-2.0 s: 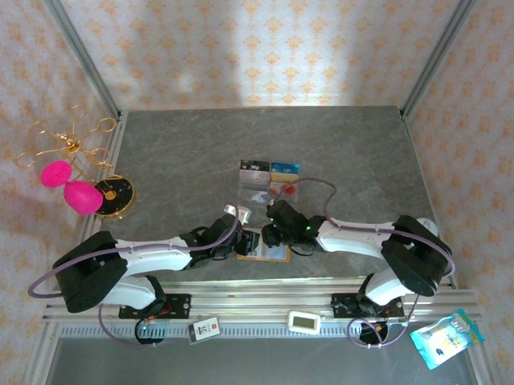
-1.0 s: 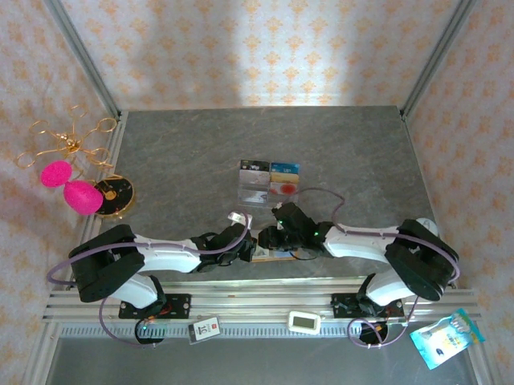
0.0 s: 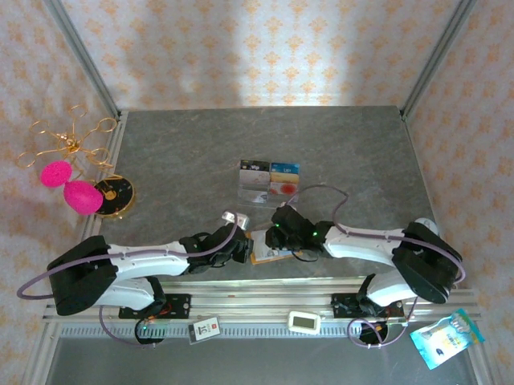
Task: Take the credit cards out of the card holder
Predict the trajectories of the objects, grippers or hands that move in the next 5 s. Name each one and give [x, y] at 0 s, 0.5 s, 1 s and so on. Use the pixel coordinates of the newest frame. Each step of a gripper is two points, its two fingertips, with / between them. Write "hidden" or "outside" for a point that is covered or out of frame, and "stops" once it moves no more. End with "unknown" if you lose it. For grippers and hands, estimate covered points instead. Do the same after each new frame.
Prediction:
silver-white credit card: [265, 245] [267, 244] [268, 244] [269, 243] [269, 243] [269, 243] [270, 243] [263, 227] [248, 201] [234, 175] [241, 179]
robot's left gripper: [244, 240]/[251, 242] [261, 240]/[261, 240] [260, 241]/[260, 241] [260, 241]/[260, 241] [259, 242]/[259, 242] [260, 241]/[260, 241] [260, 241]/[260, 241] [260, 240]/[260, 240] [237, 217]/[258, 221] [200, 205]/[229, 203] [186, 200]/[216, 196]
robot's right gripper: [269, 238]/[275, 238] [271, 232]/[275, 232] [273, 239]/[278, 239] [276, 240]/[276, 240] [275, 241]/[276, 241] [269, 242]/[274, 244] [273, 244]/[273, 244] [282, 239]/[282, 239] [277, 198]/[277, 198] [242, 165]/[242, 165] [246, 178]/[246, 178]

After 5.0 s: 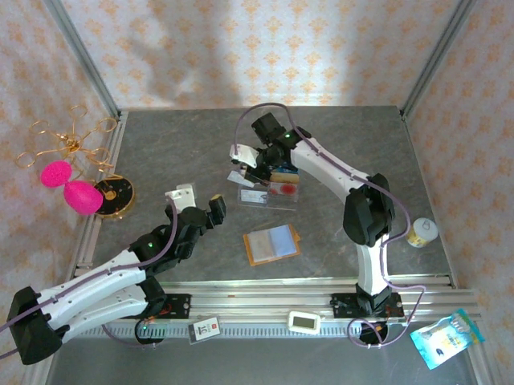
silver-white credit card: [241, 179] [250, 188] [255, 193] stops
robot's left gripper: [186, 200]/[216, 196] [186, 196]/[217, 192] [187, 196]/[217, 192] [185, 194]/[216, 190] [189, 196]/[219, 192] [203, 212]/[228, 209] [206, 220]/[226, 218] [230, 230]/[232, 230] [253, 239]/[255, 239] [264, 242]/[268, 243] [241, 235]/[246, 235]
robot's right gripper: [246, 178]/[246, 178] [254, 186]/[254, 186] [257, 190]/[257, 190] [255, 198]/[255, 193] [243, 184]/[247, 177] [257, 243]/[264, 239] [252, 245]/[253, 244] [250, 240]/[250, 240] [256, 238]/[265, 236] [272, 225]/[281, 224] [252, 242]/[260, 242]

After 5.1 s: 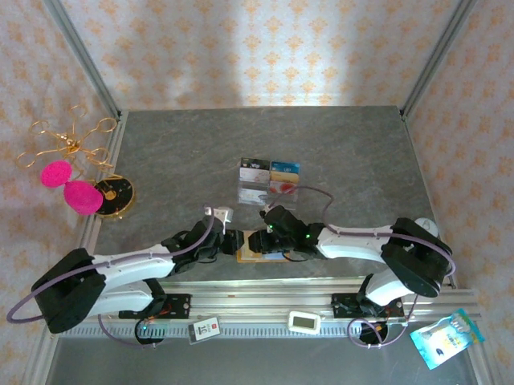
robot's right gripper: [250, 243]/[258, 242] [258, 239]/[264, 239] [260, 238]/[266, 238] [257, 242]/[261, 242] [255, 244]/[261, 245] [253, 245]/[260, 246] [252, 245]/[259, 247] [250, 234]/[258, 236] [253, 240]/[261, 242] [252, 244]/[260, 247] [252, 244]/[260, 246]

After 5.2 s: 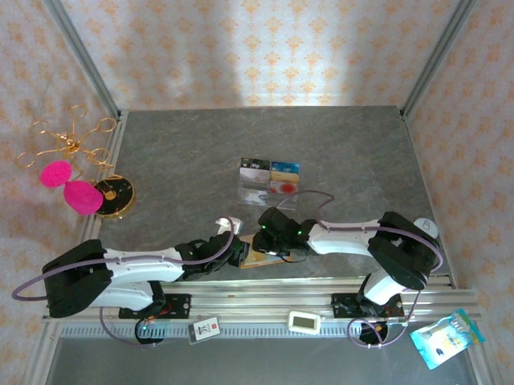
robot's left gripper: [235, 240]/[246, 244] [242, 240]/[250, 242] [245, 243]/[246, 243] [246, 242]/[246, 242] [246, 242]/[246, 242] [246, 243]/[246, 243] [245, 243]/[245, 243] [253, 243]/[253, 243] stops
robot's right gripper: [256, 245]/[265, 247] [260, 238]/[263, 238] [259, 242]/[264, 241] [263, 245]/[266, 245] [261, 246]/[265, 247] [263, 246]/[263, 246] [270, 247]/[270, 247] [269, 242]/[276, 243] [263, 244]/[268, 245] [267, 243]/[273, 243] [265, 232]/[271, 233]

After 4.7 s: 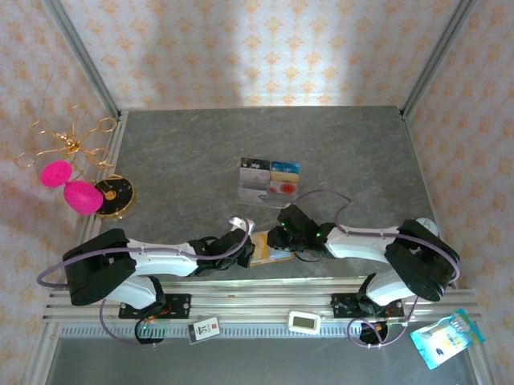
robot's right gripper: [270, 239]/[276, 240] [257, 232]/[263, 232] [263, 237]/[269, 237] [261, 239]/[267, 240] [262, 239]/[267, 240] [273, 239]/[279, 240] [259, 244]/[264, 245] [261, 246]/[266, 247] [262, 246]/[267, 247] [265, 247]/[269, 248] [262, 248]/[265, 248]

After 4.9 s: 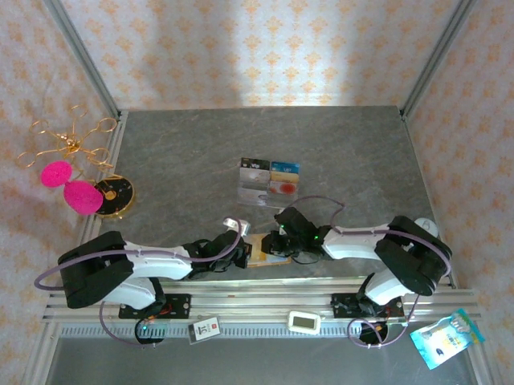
gold credit card: [259, 249] [263, 250] [267, 251] [268, 254] [266, 256] [266, 248] [265, 240] [263, 227] [254, 201] [245, 205] [247, 206]
robot's left gripper: [250, 248]/[250, 248] [250, 247]/[250, 247] [250, 247]/[250, 247] [251, 248]/[251, 248] [252, 248]/[252, 248] [252, 248]/[252, 248] [250, 247]/[251, 248] [234, 223]/[248, 226] [234, 209]/[240, 211] [238, 210]/[240, 211] [243, 210]/[243, 210]
robot's right gripper: [262, 248]/[266, 248] [269, 248]/[269, 248] [273, 249]/[273, 249] [275, 254]/[275, 254] [270, 255]/[274, 255] [269, 258]/[269, 258] [271, 259]/[271, 259] [269, 226]/[269, 226] [260, 200]/[260, 200] [250, 207]/[250, 207] [256, 204]/[261, 203]

